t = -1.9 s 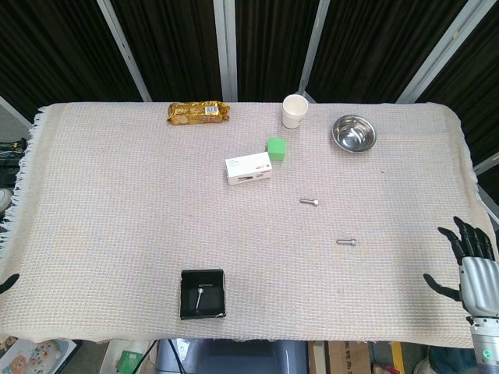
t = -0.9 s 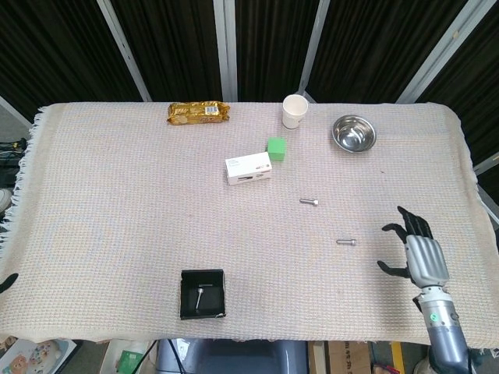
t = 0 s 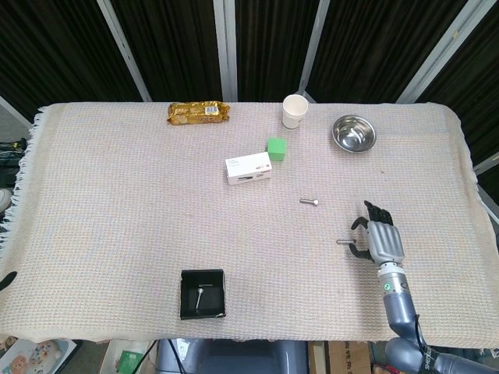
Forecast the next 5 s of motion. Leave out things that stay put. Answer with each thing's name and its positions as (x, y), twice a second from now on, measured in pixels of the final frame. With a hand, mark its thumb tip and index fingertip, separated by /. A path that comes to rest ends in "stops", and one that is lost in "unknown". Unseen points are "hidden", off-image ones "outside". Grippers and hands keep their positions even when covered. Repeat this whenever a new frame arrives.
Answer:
silver metal bolt: (346, 242) (346, 242) (346, 242) (346, 242) (344, 242) (345, 239) (353, 234) (360, 232) (366, 232) stops
right robot hand: (351, 245)/(352, 228) (347, 246)/(349, 232) (344, 247)/(346, 236) (342, 246)/(344, 239) (340, 244)/(342, 238) (343, 241)/(345, 235) (352, 237)/(355, 231) (360, 235)/(363, 229) (366, 236)/(370, 229) stops

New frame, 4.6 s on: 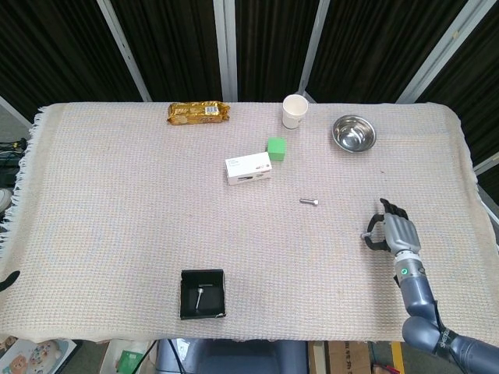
left robot hand: (20, 272)/(0, 227) (20, 272)/(0, 227) (18, 271)/(0, 226) (17, 270)/(0, 225) (16, 268)/(0, 223) (14, 269)/(0, 224) (11, 269)/(0, 224) stops
right robot hand: (366, 238)/(369, 231) (367, 238)/(369, 229) (352, 227)/(353, 208) (334, 215)/(335, 189) (310, 204)/(313, 183) (305, 206)/(309, 189) (303, 208)/(306, 194) (303, 207)/(306, 198) (302, 206)/(306, 199) stops

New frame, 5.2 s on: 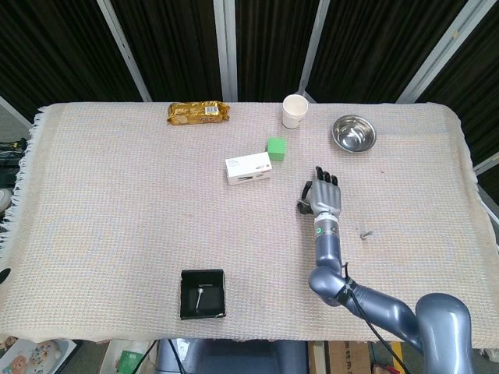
silver metal bolt: (306, 202) (307, 200) (310, 197) (312, 197) stops
right robot hand: (299, 204)/(303, 198) (302, 201)/(306, 195) (306, 199)/(310, 192) (308, 198)/(312, 192) (310, 197)/(315, 191) (311, 197)/(316, 192) (313, 197)/(318, 192) (315, 198)/(318, 190) (313, 200)/(317, 185) (334, 196)/(336, 174) (400, 248)/(403, 211)

